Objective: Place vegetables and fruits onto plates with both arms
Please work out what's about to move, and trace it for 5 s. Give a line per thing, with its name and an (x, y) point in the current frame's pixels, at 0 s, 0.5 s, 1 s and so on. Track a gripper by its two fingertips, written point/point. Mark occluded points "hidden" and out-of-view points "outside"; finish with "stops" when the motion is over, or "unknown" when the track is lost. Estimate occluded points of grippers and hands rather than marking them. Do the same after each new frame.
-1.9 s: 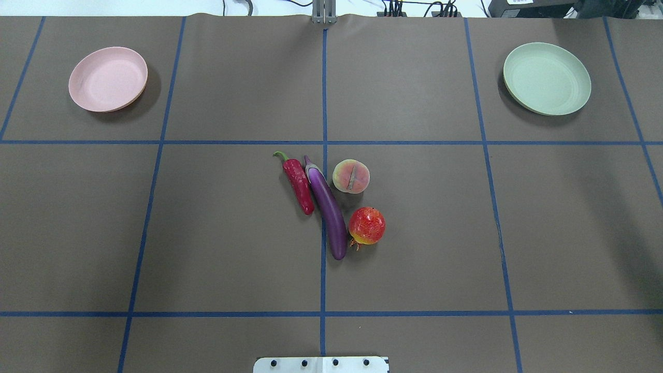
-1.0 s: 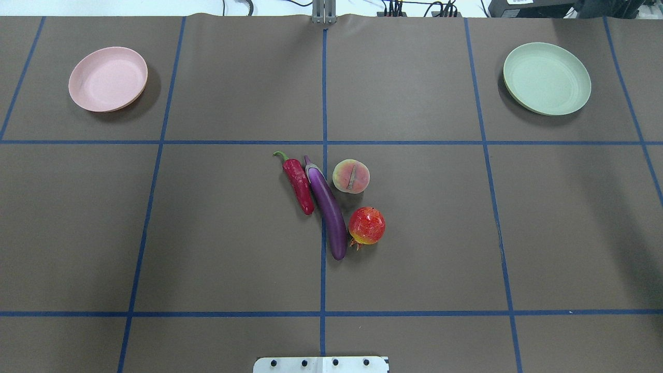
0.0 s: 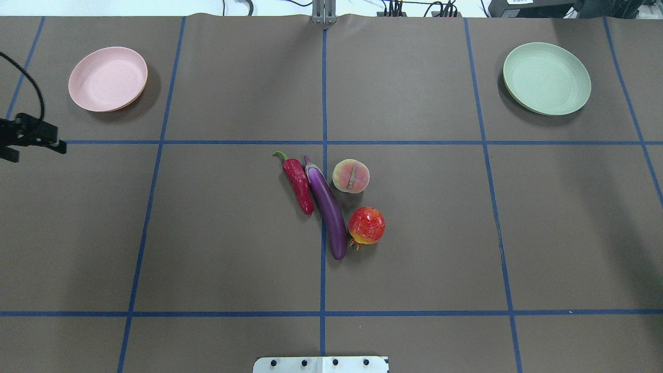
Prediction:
purple eggplant: (328, 208) (328, 208) (328, 208) (328, 208) (328, 208) (328, 208) (328, 208) (328, 209) (329, 209) (323, 193) (275, 151)
robot's left gripper: (16, 158)/(61, 150) (143, 160)/(187, 150) (248, 175)/(289, 165) (283, 196)/(323, 191) (300, 200)/(338, 195) (308, 211)/(344, 207) (312, 212)/(343, 209) (315, 212)/(340, 208) (318, 213)/(341, 208) (321, 198)/(337, 194) (271, 153)/(288, 147)
robot's right gripper: outside outside outside outside outside outside outside outside outside outside (640, 158)/outside

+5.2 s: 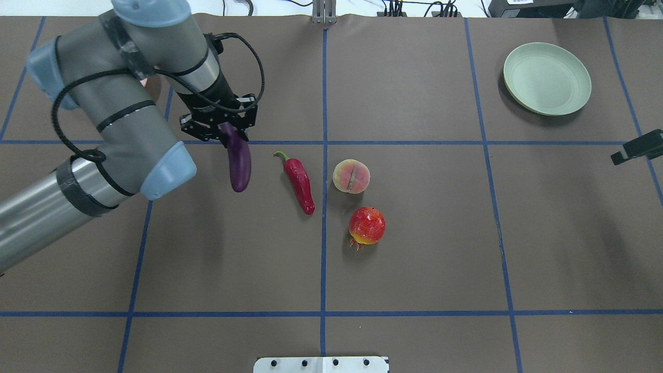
purple eggplant: (233, 140) (167, 115) (112, 81) (103, 68) stops
peach: (351, 176) (351, 176) (351, 176) (351, 176) (351, 176) (351, 176) (351, 176) (351, 176) (351, 176) (351, 175) (371, 148)
robot's left gripper: (235, 145)/(252, 140) (163, 119)/(180, 115) (108, 86)/(124, 82) (97, 72)/(112, 67) (95, 69)/(109, 64) (91, 70)/(115, 62) (84, 70)/(119, 58) (86, 69)/(121, 58) (88, 69)/(124, 58) (90, 68)/(125, 57) (111, 68)/(145, 55)
robot's right gripper: (616, 160)/(647, 156) (518, 153)/(550, 154) (422, 156)/(458, 161) (365, 171)/(402, 179) (345, 160)/(381, 170) (340, 158)/(376, 167) (338, 164)/(373, 173) (337, 169)/(372, 177) (336, 170)/(371, 179) (337, 169)/(367, 178) (357, 128)/(387, 140)

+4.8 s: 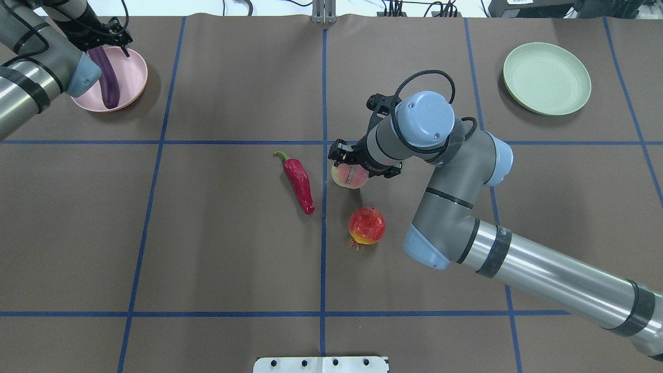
red chili pepper: (297, 183) (297, 183) (297, 183) (297, 183) (297, 183) (297, 183) (271, 158) (215, 106) (150, 65) (117, 59) (121, 65)
peach: (350, 172) (418, 94) (482, 68) (534, 60) (555, 71) (567, 83) (568, 89) (568, 88) hidden hidden (568, 87)
robot's left gripper: (98, 66)/(133, 54) (158, 80)/(191, 63) (234, 124)/(266, 104) (272, 162)/(304, 142) (282, 184)/(313, 164) (287, 189)/(310, 175) (289, 175)/(300, 168) (238, 114)/(251, 108) (145, 66)/(158, 63) (105, 60)/(117, 57) (109, 61)/(125, 57)
robot's right gripper: (344, 148)/(374, 159) (403, 86)/(433, 97) (467, 59)/(497, 65) (524, 54)/(554, 56) (546, 68)/(577, 69) (553, 74)/(588, 75) (553, 66)/(589, 66) (517, 76)/(552, 82) (444, 118)/(480, 131) (400, 163)/(438, 177) (385, 190)/(424, 201)

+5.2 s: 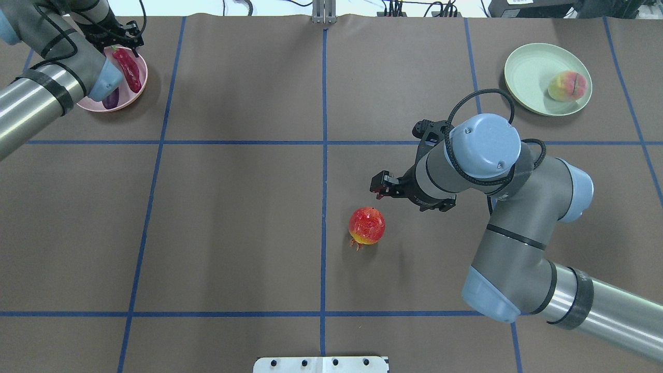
red pomegranate: (367, 226) (367, 226) (367, 226) (366, 226) (362, 224) (375, 193) (401, 159) (458, 116) (521, 92) (543, 87) (534, 84)
robot's left gripper: (109, 62)/(134, 57) (109, 64)/(145, 56) (115, 67)/(151, 59) (125, 74)/(160, 66) (130, 69)/(165, 60) (136, 65)/(172, 54) (98, 99)/(137, 91) (53, 94)/(94, 90) (20, 86)/(65, 85) (7, 88)/(53, 88) outside/(28, 94)
robot's right gripper: (379, 196)/(419, 207) (361, 214)/(401, 224) (351, 226)/(390, 236) (345, 223)/(383, 233) (344, 222)/(376, 230) (355, 194)/(386, 204) (409, 130)/(441, 137) (474, 98)/(506, 100) (517, 89)/(547, 91) (532, 82)/(565, 84) (572, 63)/(610, 64)

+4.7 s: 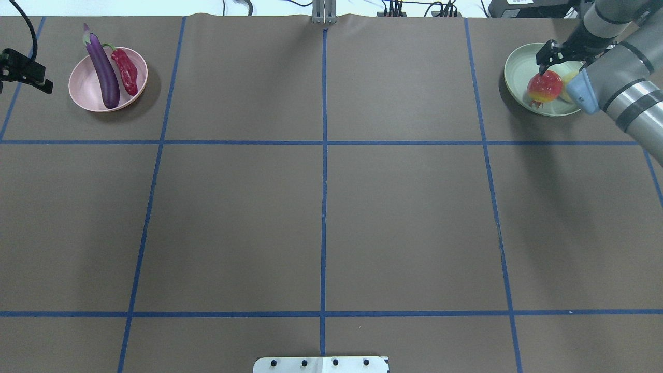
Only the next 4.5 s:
red pomegranate: (545, 87) (529, 83) stops
robot's left gripper: (3, 89)/(49, 89) outside/(11, 100) outside outside outside outside outside outside outside outside
robot's right gripper: (541, 75)/(578, 76) (591, 67)/(629, 70) (637, 96)/outside outside outside outside outside outside outside outside

